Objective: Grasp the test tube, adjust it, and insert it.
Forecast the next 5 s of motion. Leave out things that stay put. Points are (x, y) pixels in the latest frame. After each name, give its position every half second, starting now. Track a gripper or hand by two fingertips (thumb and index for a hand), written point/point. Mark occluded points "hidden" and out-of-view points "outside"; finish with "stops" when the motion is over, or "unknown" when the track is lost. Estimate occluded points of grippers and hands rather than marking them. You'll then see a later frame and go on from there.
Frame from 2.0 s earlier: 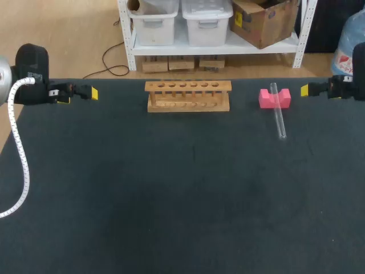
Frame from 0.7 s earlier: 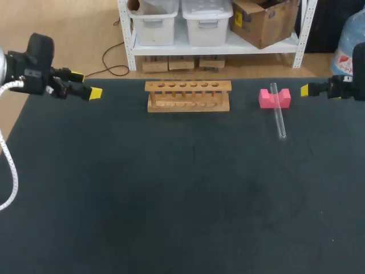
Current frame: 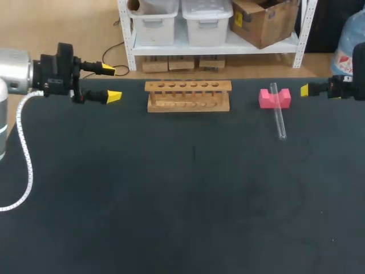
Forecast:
robot's left gripper: (115, 72)/(120, 94) (123, 70)/(126, 89) (122, 70)/(123, 88) stops
robot's right gripper: (303, 92)/(328, 94) (303, 92)/(328, 94) (303, 92)/(328, 94) (298, 92)/(325, 90) (279, 95)/(308, 93) (273, 104)/(302, 98) (270, 113)/(300, 107) (267, 112)/(297, 107) (266, 111)/(296, 107) (265, 113)/(295, 109) (270, 113)/(289, 110)

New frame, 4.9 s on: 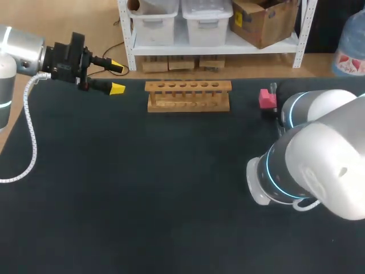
clear glass test tube: (278, 111) (279, 111) (275, 106) (271, 101) (247, 95) (226, 90) (218, 92) (212, 95) (210, 97) stops
human hand: outside outside outside outside outside outside outside outside outside (343, 37)/(332, 44) (360, 34)/(355, 40)
robot's right gripper: (268, 113)/(291, 110) (276, 113)/(284, 112) (278, 111)/(285, 110) (267, 100)/(274, 99) (243, 94)/(251, 93) (221, 92)/(228, 91) (211, 94)/(218, 94) (208, 97)/(215, 97) (206, 99)/(213, 99) (204, 102)/(210, 102) (204, 103)/(210, 103)

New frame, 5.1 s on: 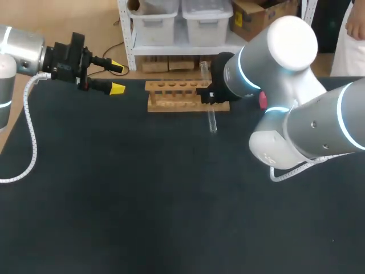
clear glass test tube: (209, 97) (215, 92) (222, 90) (230, 89) (235, 88) (234, 88) (235, 88) (235, 88) (235, 88) (232, 89) (223, 89)
human hand: (364, 33)/(360, 39) (363, 24)/(358, 32) (334, 21)/(327, 30) (286, 22)/(279, 31) (251, 38)/(247, 48) (237, 77)/(240, 92) (233, 84)/(238, 101) (229, 77)/(224, 100) outside outside outside
robot's right gripper: (204, 102)/(211, 102) (210, 94)/(217, 94) (220, 95)/(227, 95) (228, 90)/(236, 90) (231, 90)/(238, 90) (231, 91)/(238, 91) (230, 91)/(238, 91) (231, 91)/(238, 91) (231, 91)/(238, 91) (230, 91)/(238, 91) (223, 90)/(231, 90)

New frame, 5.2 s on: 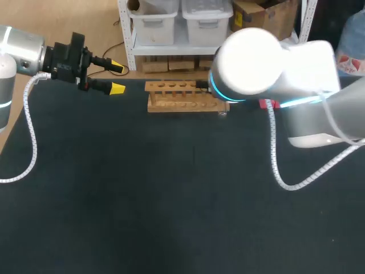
clear glass test tube: (220, 90) (209, 90) (207, 93) (206, 97) (206, 99) (207, 96) (211, 94) (215, 91) stops
robot's right gripper: (217, 91)/(224, 91) (206, 94)/(213, 94) (204, 97)/(211, 97) (203, 101)/(210, 101) (203, 103)/(211, 103) (205, 99)/(212, 99) (209, 93)/(217, 93) (212, 91)/(220, 91) stops

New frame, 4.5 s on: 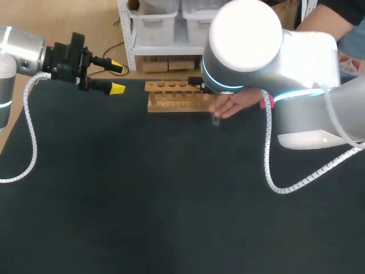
clear glass test tube: (216, 91) (216, 90) (216, 88) (215, 87) (212, 87) (208, 87) (207, 89) (205, 93) (203, 98) stops
robot's right gripper: (212, 91)/(220, 91) (212, 91)/(220, 92) (212, 91)/(220, 91) (211, 92)/(219, 92) (206, 90)/(213, 90) (204, 93)/(212, 93) (202, 94)/(209, 94) (201, 99)/(208, 99) (199, 103)/(206, 103) (199, 105)/(206, 106) (200, 102)/(207, 102)

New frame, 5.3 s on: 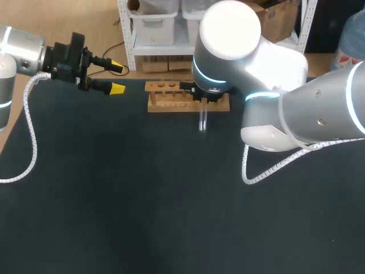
clear glass test tube: (204, 95) (214, 100) (223, 104) (227, 104) (227, 97) (223, 76) (222, 63) (216, 54) (210, 48) (206, 50) (207, 53)
robot's right gripper: (201, 100)/(208, 101) (209, 101)/(216, 102) (218, 104)/(227, 105) (221, 105)/(229, 105) (222, 97)/(230, 98) (219, 82)/(227, 83) (218, 68)/(226, 69) (211, 55)/(220, 55) (207, 48)/(215, 48) (203, 50)/(211, 50) (204, 53)/(212, 54)

